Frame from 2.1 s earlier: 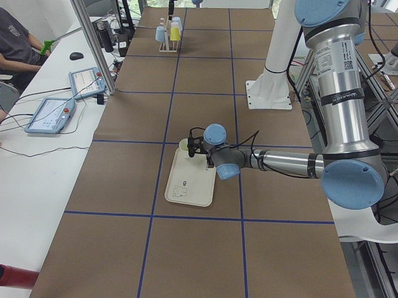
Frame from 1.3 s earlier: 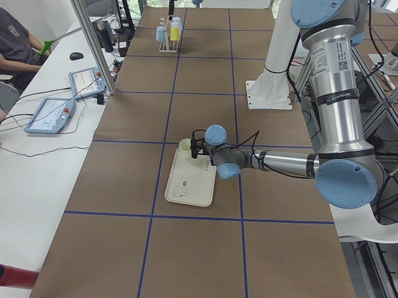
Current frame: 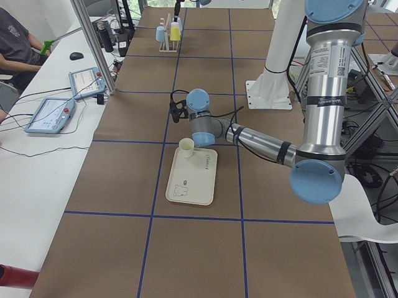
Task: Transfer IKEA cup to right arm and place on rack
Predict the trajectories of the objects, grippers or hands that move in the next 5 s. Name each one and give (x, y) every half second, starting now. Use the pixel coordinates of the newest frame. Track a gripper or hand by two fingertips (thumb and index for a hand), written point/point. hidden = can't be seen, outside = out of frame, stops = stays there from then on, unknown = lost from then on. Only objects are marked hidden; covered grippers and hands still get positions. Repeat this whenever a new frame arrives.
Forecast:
grey cup: hidden hidden hidden (195, 42) (196, 36) (199, 32) (202, 28) stops
human hand on the right: (47, 50)/(50, 54) (47, 50)/(50, 54) (47, 50)/(50, 54) (47, 50)/(50, 54) (46, 49)/(48, 53) (29, 34)/(29, 34) (12, 19)/(10, 16) (4, 13)/(1, 8) stops
robot's left gripper: (193, 117)/(193, 117) (191, 82)/(191, 82) (195, 59)/(194, 59) (200, 48)/(200, 48) (200, 42)/(199, 42) (203, 35)/(203, 35) (206, 32)/(206, 32) (207, 32)/(206, 31) (207, 31)/(207, 31) (206, 32)/(205, 31) (207, 41)/(201, 30)
robot's right gripper: (176, 22)/(176, 19) (179, 23)/(181, 24) (187, 21)/(190, 28) (194, 19)/(195, 29) (198, 16)/(199, 30) (198, 15)/(199, 30) (199, 15)/(201, 30) stops

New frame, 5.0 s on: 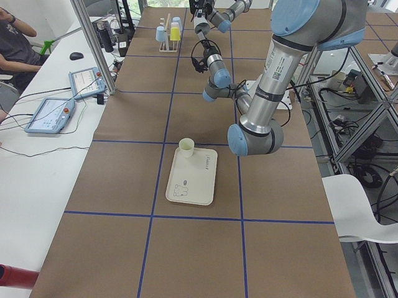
grey cup: (201, 26) (188, 24) (172, 23) (161, 17) (155, 8) (155, 10) (156, 13) (157, 15) (158, 18) (160, 20) (161, 23)
human hand on the right: (3, 13)/(1, 9) (3, 13)/(0, 8) (3, 12)/(0, 8) (15, 23)/(14, 22) (39, 46)/(40, 50) (45, 49)/(47, 53) stops
robot's left gripper: (207, 42)/(200, 31) (198, 55)/(191, 43) (186, 67)/(180, 53) (184, 72)/(179, 57) (180, 79)/(177, 63) (175, 84)/(173, 67) stops
robot's right gripper: (200, 17)/(201, 29) (187, 17)/(188, 27) (169, 19)/(169, 24) (158, 10)/(158, 11) (157, 6)/(158, 5) (155, 9)/(156, 6) (156, 11)/(157, 8) (157, 16)/(158, 13) (158, 17)/(159, 14) (159, 20)/(160, 16) (161, 22)/(161, 18)

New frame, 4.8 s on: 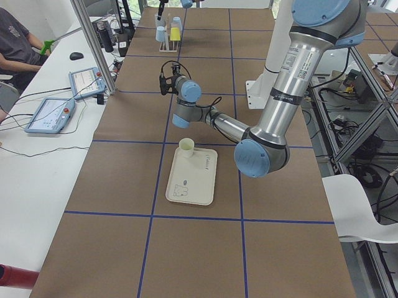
pale yellow cup: (187, 148) (187, 148) (187, 148) (187, 148) (187, 148) (187, 148) (186, 144) (185, 141) (184, 138) (182, 108) (180, 77)
robot's left gripper: (175, 85)/(173, 68) (174, 85)/(173, 67) (168, 96)/(167, 78) (156, 122)/(158, 104) (157, 138)/(160, 121) (173, 152)/(176, 136) (181, 155)/(183, 140) (183, 158)/(185, 147) (184, 146)/(184, 146) (180, 118)/(180, 117) (182, 83)/(182, 82)
robot's right gripper: (160, 21)/(161, 17) (160, 23)/(162, 18) (159, 22)/(160, 17) (161, 19)/(162, 15) (164, 18)/(165, 15) (166, 17)/(167, 14) (168, 16)/(169, 14) (168, 16)/(170, 14) (168, 16)/(170, 14) (168, 14)/(170, 13) (173, 12)/(177, 14)

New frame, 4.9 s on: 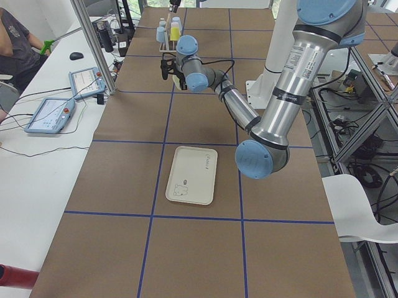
pale yellow cup: (180, 81) (183, 62) (187, 44) (191, 38) (195, 32) (199, 26) (201, 28) (203, 29) stops
robot's left gripper: (182, 89)/(182, 88) (185, 64)/(185, 63) (191, 48)/(191, 48) (199, 41)/(199, 40) (201, 35)/(201, 34) (204, 33)/(204, 32) (206, 34)/(206, 33) (207, 35)/(206, 35) stops
robot's right gripper: (171, 12)/(174, 13) (180, 11)/(184, 17) (192, 11)/(193, 21) (197, 8)/(198, 23) (200, 11)/(201, 27) (201, 11)/(203, 28) (202, 13)/(203, 29) (204, 17)/(205, 32) (203, 20)/(205, 35) stops

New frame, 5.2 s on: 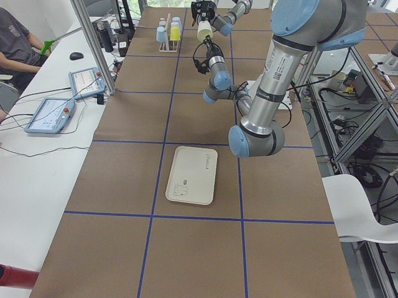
pale yellow cup: (205, 31) (201, 28) (197, 24) (192, 21) (179, 15) (167, 9) (160, 6) (159, 7) (159, 8) (159, 10) (160, 13)
robot's left gripper: (208, 37)/(208, 36) (209, 37)/(207, 35) (210, 47)/(203, 36) (198, 62)/(192, 48) (174, 87)/(172, 70) (149, 117)/(152, 99) (130, 153)/(139, 137) (133, 182)/(143, 166) (139, 188)/(148, 171) stops
robot's right gripper: (203, 21)/(205, 35) (204, 23)/(205, 34) (203, 20)/(204, 31) (191, 13)/(191, 22) (176, 7)/(176, 12) (167, 4)/(167, 4) (159, 4)/(159, 2) (156, 6)/(157, 4) (158, 7)/(159, 4) (160, 11)/(160, 8) (161, 13)/(162, 10)

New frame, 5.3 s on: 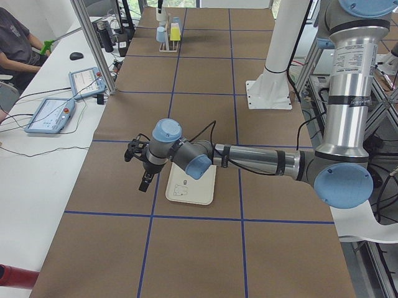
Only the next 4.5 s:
robot's left gripper: (143, 190)/(151, 172) (144, 190)/(152, 172) (148, 188)/(156, 170) (157, 193)/(163, 173) (161, 193)/(166, 173) (165, 190)/(170, 170) (164, 195)/(170, 175) (164, 196)/(171, 176) (164, 183)/(172, 163) (171, 177)/(179, 158)
robot's right gripper: (161, 15)/(162, 12) (162, 16)/(163, 12) (161, 15)/(162, 11) (170, 10)/(170, 6) (184, 10)/(185, 5) (192, 10)/(193, 5) (196, 10)/(197, 5) (195, 10)/(196, 6) (195, 9)/(196, 4) (194, 5)/(195, 1)

